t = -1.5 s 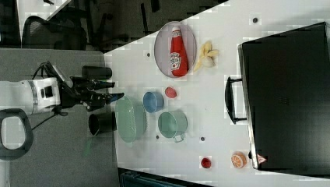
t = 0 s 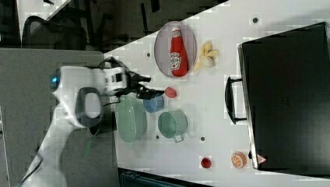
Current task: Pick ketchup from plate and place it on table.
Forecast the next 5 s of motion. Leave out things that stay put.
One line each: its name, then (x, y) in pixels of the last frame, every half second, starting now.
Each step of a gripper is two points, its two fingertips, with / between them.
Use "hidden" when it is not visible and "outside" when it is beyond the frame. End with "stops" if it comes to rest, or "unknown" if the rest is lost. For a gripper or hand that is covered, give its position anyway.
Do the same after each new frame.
red ketchup bottle: (178, 54) (178, 54) (178, 54) (178, 54) (178, 54) (174, 58) (156, 59) (126, 58) (154, 87) (182, 114) (196, 114)
black two-finger gripper: (164, 92)/(151, 80) (175, 80)/(169, 82) (181, 67)/(175, 68) (186, 59)/(181, 59) (189, 56)/(184, 55) (184, 60)/(180, 59) (168, 61)/(164, 61) (139, 62)/(135, 63) (166, 91)/(162, 92) (193, 119)/(188, 119) (202, 118)/(195, 117)

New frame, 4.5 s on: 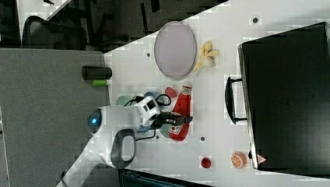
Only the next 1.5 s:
red ketchup bottle: (181, 114) (196, 114) (201, 115) (205, 115)
black two-finger gripper: (192, 119)/(188, 119) (202, 118)/(196, 117) (185, 114)/(173, 107) (176, 112)/(159, 102)

